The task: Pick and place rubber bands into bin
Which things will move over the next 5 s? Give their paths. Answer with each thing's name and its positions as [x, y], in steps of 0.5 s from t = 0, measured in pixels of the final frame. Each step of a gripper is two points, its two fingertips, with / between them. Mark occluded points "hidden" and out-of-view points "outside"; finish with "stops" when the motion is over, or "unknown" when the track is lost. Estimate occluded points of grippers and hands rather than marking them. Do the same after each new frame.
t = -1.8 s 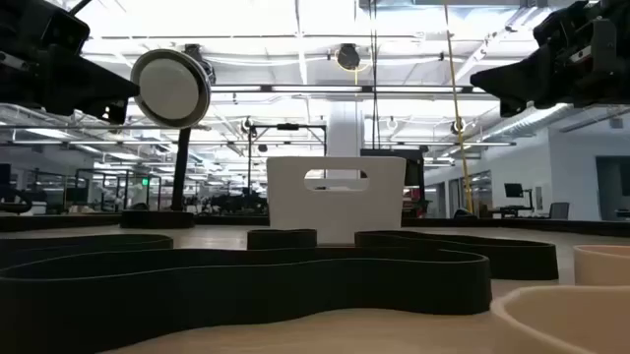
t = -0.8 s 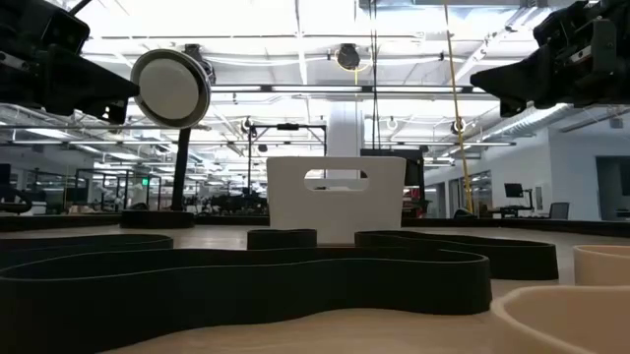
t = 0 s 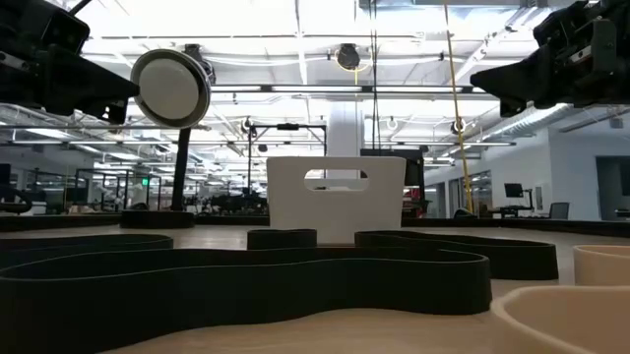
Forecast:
robot's left gripper: [138, 90]/[133, 88] [138, 91]/[133, 89] [138, 90]/[133, 89] [138, 90]/[133, 88] [138, 90]/[133, 88] [138, 90]/[133, 88] [140, 75]/[136, 73] [142, 56]/[138, 54] [160, 47]/[159, 46] stops
robot's right gripper: [473, 97]/[473, 97] [473, 97]/[473, 97] [473, 97]/[473, 97] [473, 97]/[473, 97] [473, 97]/[473, 97] [473, 97]/[473, 97] [473, 93]/[473, 93] [466, 70]/[465, 71] [460, 42]/[447, 49] [569, 90]/[516, 99] outside/[602, 191]

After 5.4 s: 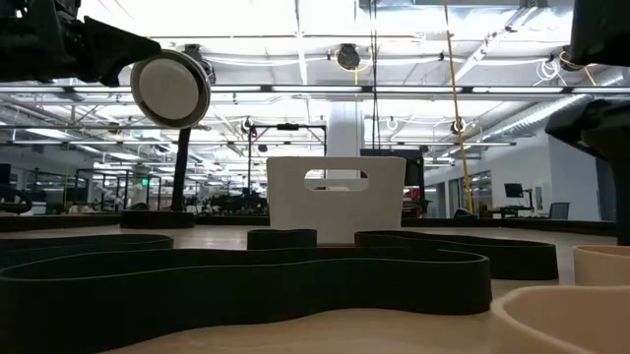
tan rubber band: [612, 266] [601, 234] [534, 119] [411, 37] [338, 102] hidden hidden hidden hidden hidden hidden
robot's left gripper: [160, 48]/[159, 47] [160, 48]/[159, 47] [160, 48]/[159, 47] [160, 49]/[159, 47] [160, 52]/[159, 51] [160, 53]/[160, 52] [160, 53]/[160, 52] [160, 52]/[159, 52] [160, 47]/[159, 46] [165, 109]/[164, 108] [154, 106]/[153, 105]
robot's right gripper: outside outside outside outside [329, 80]/[329, 80] [329, 118]/[329, 117] [336, 89]/[339, 87] [397, 39]/[396, 40] [460, 52]/[460, 52] [467, 76]/[467, 76] [467, 80]/[467, 80]

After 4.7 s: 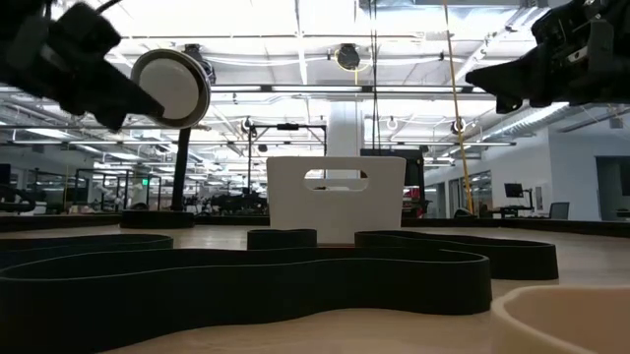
black rubber band: [77, 252] [77, 252] [77, 252] [77, 252] [120, 169] [128, 106] [154, 114] [199, 92] [338, 132] [333, 189] hidden
robot's left gripper: [163, 109]/[162, 108] [149, 120]/[145, 118] [139, 200]/[102, 195] [155, 260]/[114, 267] [141, 212]/[138, 212] outside [170, 70]/[170, 70] [232, 42]/[232, 42] [344, 86]/[344, 86] [347, 163]/[347, 163] [340, 162]/[342, 160]

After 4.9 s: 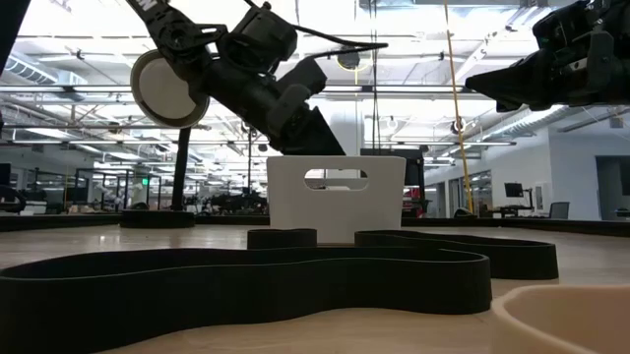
black rubber band: [459, 254] [459, 254] [459, 254] [459, 254] [459, 254] [459, 254] [459, 254] [459, 254] [452, 223] [443, 185] [447, 140]
robot's left gripper: [343, 165]/[346, 162] [303, 61]/[302, 59] [224, 5]/[224, 5] [174, 38]/[174, 38] [180, 67]/[180, 67] [186, 92]/[185, 92] stops
robot's right gripper: [467, 87]/[467, 87] [467, 88]/[467, 88] [467, 88]/[467, 88] [467, 88]/[467, 88] [467, 87]/[467, 87] [455, 49]/[455, 49] [417, 87]/[415, 87] [537, 107]/[474, 118] [558, 272]/[491, 255] [499, 268]/[495, 267] outside

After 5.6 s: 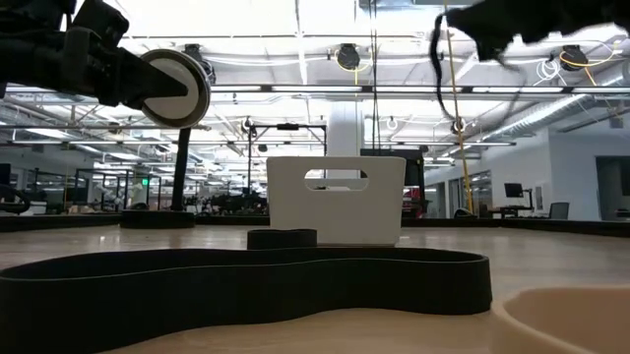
black rubber band: [472, 73] [431, 84] [390, 95] [348, 106] hidden hidden hidden hidden hidden hidden hidden
robot's left gripper: [187, 89]/[185, 88] [187, 89]/[186, 88] [187, 88]/[186, 87] [187, 88]/[186, 87] [187, 89]/[186, 88] [187, 89]/[186, 88] [186, 95]/[184, 94] [185, 101]/[183, 101] [185, 105]/[183, 105] [183, 110]/[182, 110] [158, 80]/[157, 80]
robot's right gripper: [453, 18]/[453, 18] [466, 72]/[466, 72] [444, 63]/[444, 63] [343, 58]/[343, 58] [348, 141]/[348, 141] [345, 133]/[345, 140] [360, 69]/[359, 71] [432, 50]/[432, 51] [459, 57]/[459, 57] [460, 70]/[460, 70] [460, 71]/[460, 71]

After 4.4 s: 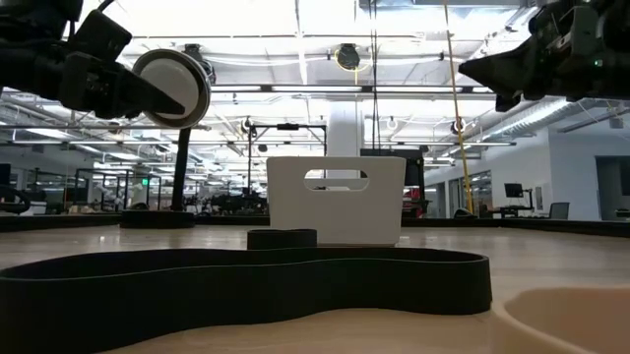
tan rubber band: hidden hidden hidden hidden hidden hidden hidden hidden [79, 77] [132, 73] [186, 70]
robot's left gripper: [184, 109]/[182, 109] [169, 91]/[168, 91] [136, 75]/[136, 74] [46, 35]/[22, 17] outside outside outside [53, 30]/[51, 30] [121, 9]/[121, 9] [121, 50]/[121, 50] [203, 19]/[203, 19]

